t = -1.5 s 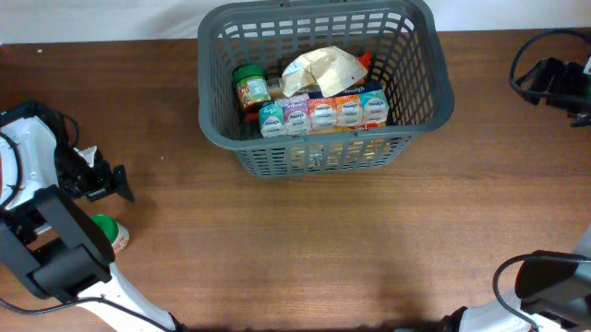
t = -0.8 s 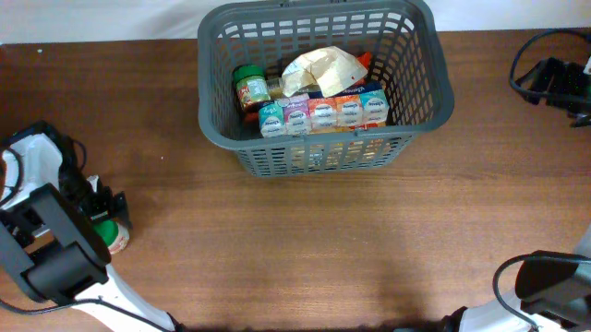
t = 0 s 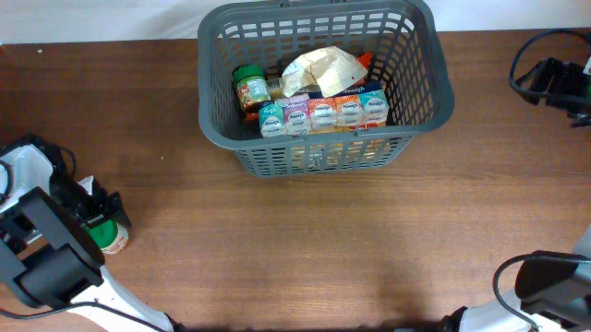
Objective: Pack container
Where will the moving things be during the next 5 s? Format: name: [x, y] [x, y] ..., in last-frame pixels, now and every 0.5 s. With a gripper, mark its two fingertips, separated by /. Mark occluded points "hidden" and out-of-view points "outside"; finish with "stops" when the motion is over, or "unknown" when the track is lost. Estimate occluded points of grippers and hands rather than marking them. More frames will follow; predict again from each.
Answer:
short jar with green lid: [110, 235] [110, 233] [109, 231] [109, 230] hidden hidden [380, 114] [388, 122] [392, 127] stops
crumpled beige bag: [323, 72] [323, 72] [323, 72] [323, 72] [323, 72] [323, 72] hidden [313, 78] [307, 79] stops
robot's left gripper: [93, 247]/[130, 227] [100, 246]/[129, 231] [105, 246]/[126, 234] [104, 237]/[125, 226] [88, 98]/[113, 98] [253, 3]/[268, 39] [365, 81]/[365, 106] [365, 49]/[377, 99] outside [57, 64]/[112, 53] [66, 75]/[118, 64]
robot's right gripper: [519, 85]/[565, 103] [519, 85]/[565, 103] [519, 85]/[565, 103] [519, 85]/[565, 103] [519, 85]/[565, 103] [519, 85]/[565, 103] [519, 85]/[565, 103] [519, 85]/[565, 103] [519, 85]/[565, 103] [519, 85]/[565, 103] [470, 80]/[525, 83]

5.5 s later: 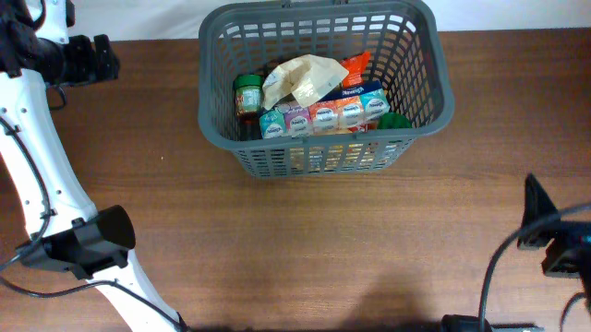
robot's left gripper: [65, 75]/[118, 64] [65, 75]/[118, 64] [65, 75]/[118, 64] [65, 75]/[118, 64] [65, 75]/[118, 64] [126, 109]/[184, 114] [138, 157]/[200, 167] [165, 198]/[216, 207] stops
robot's right gripper: [532, 172]/outside [451, 212]/[510, 211] [426, 225]/[475, 221] [422, 228]/[470, 224] stops

